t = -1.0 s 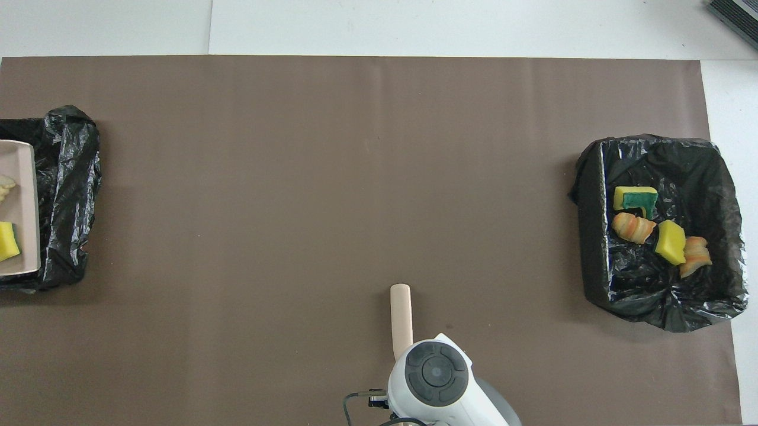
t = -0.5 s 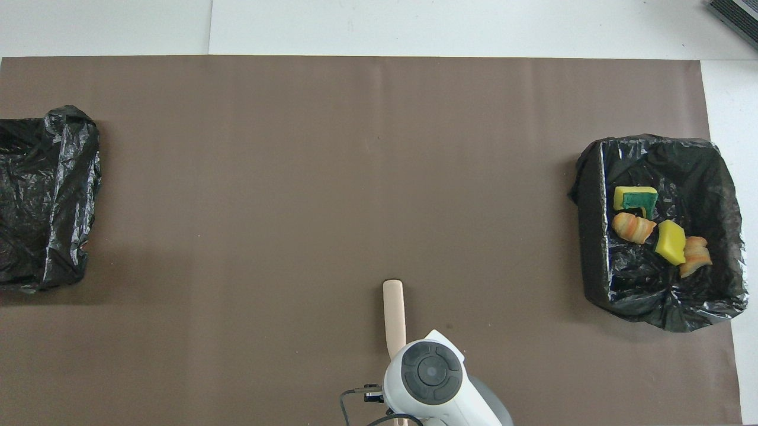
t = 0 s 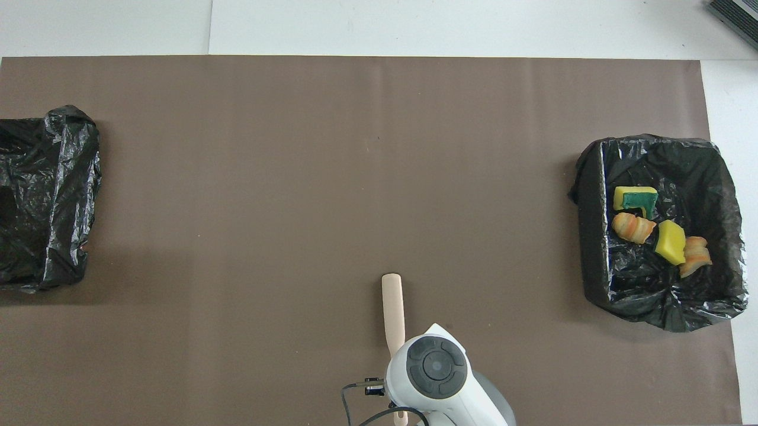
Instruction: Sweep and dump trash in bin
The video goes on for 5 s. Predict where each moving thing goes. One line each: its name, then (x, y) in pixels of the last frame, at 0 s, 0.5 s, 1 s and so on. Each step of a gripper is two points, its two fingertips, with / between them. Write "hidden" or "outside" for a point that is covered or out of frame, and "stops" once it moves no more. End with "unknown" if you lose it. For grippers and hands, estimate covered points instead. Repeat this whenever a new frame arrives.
beige dustpan: hidden hidden (78, 169) (161, 166) (311, 175) (341, 164) (378, 149) (384, 146) stops
robot's left gripper: outside outside outside (188, 204)/(177, 192) (296, 216)/(281, 211) (363, 200)/(348, 199) (392, 186)/(377, 187) (401, 186)/(374, 188) (373, 189)/(325, 191) (247, 207)/(191, 203) (129, 229)/(63, 221)
robot's right gripper: (408, 380)/(396, 380) (411, 380)/(393, 380) (422, 348)/(377, 346) (476, 274)/(429, 269) (526, 239)/(475, 235) (636, 218)/(576, 220) (737, 218)/(668, 218) outside/(694, 222) outside/(703, 226) outside/(702, 229) outside/(706, 234)

